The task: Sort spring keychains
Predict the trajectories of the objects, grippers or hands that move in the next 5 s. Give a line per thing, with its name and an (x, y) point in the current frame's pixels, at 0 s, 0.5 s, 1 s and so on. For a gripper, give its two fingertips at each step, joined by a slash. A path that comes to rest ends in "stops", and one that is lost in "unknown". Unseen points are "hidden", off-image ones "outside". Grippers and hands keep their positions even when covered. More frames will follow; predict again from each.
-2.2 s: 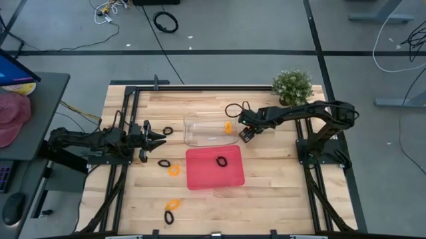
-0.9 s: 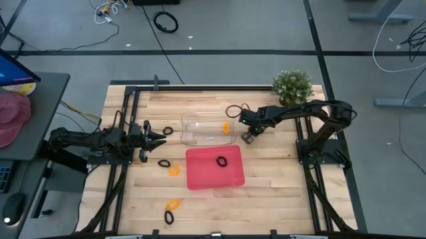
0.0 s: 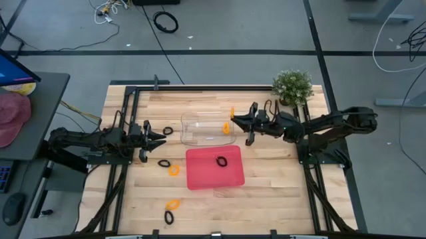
orange spring keychain: (232, 113) (231, 112) (232, 113) (231, 114) (231, 116) (226, 121) (220, 129) (210, 129) (204, 127) stops
robot's right gripper: (231, 118)/(231, 117) (230, 117)/(230, 117) (230, 118)/(230, 117) (229, 120)/(230, 115) (229, 121)/(230, 114) (223, 127)/(225, 119) (222, 129)/(224, 121) (222, 129)/(224, 121) (222, 129)/(224, 120) (223, 131)/(224, 122) (235, 140)/(235, 130)

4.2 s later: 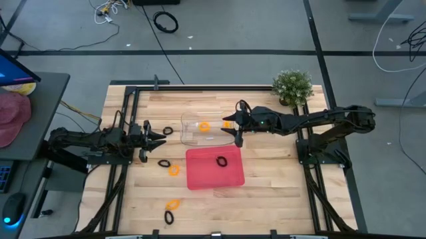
robot's left gripper: (167, 137)/(166, 141) (167, 137)/(166, 141) (167, 137)/(166, 141) (167, 137)/(166, 141) (167, 137)/(166, 141) (167, 137)/(166, 141) (167, 137)/(166, 141) (167, 137)/(166, 141) (166, 136)/(165, 140) (158, 126)/(157, 129) (145, 132)/(140, 134)
robot's right gripper: (222, 128)/(224, 119) (225, 139)/(226, 130) (246, 140)/(246, 130) (267, 136)/(266, 125) (277, 135)/(276, 124) (271, 140)/(270, 129) (266, 144)/(266, 134) stops

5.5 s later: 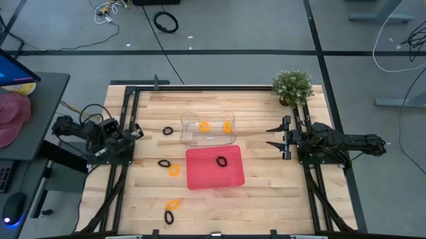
robot's left gripper: (131, 143)/(126, 146) (133, 174)/(127, 178) (145, 207)/(139, 212) (168, 228)/(164, 233) (182, 225)/(180, 231) (180, 217)/(180, 222) (172, 218)/(174, 222) (176, 213)/(178, 218) (171, 206)/(173, 211) (176, 213)/(178, 217) (172, 217)/(174, 221)

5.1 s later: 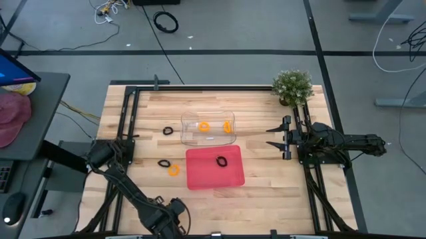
robot's left gripper: (172, 217)/(174, 221) (172, 219)/(175, 222) (172, 219)/(175, 222) (169, 219)/(172, 222) (174, 220)/(174, 221) (214, 217)/(214, 218) (230, 196)/(230, 196) (212, 175)/(212, 175) (211, 167)/(211, 167) (210, 166)/(212, 171) (202, 166)/(206, 173)

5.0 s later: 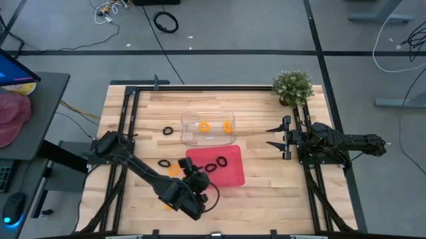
robot's left gripper: (202, 166)/(206, 173) (184, 162)/(189, 169) (177, 159)/(183, 165) (176, 165)/(180, 172) (178, 174)/(182, 180) (177, 177)/(181, 183) (174, 181)/(179, 187) (167, 179)/(172, 185) (167, 176)/(172, 182) (169, 170)/(173, 176) (169, 164)/(173, 170)

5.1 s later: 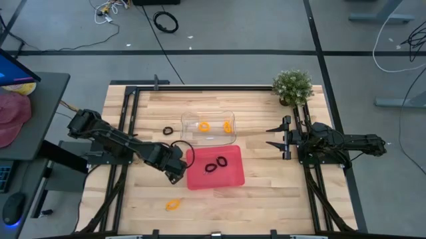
robot's left gripper: (169, 163)/(173, 169) (169, 161)/(173, 167) (166, 159)/(171, 165) (163, 157)/(167, 163) stops

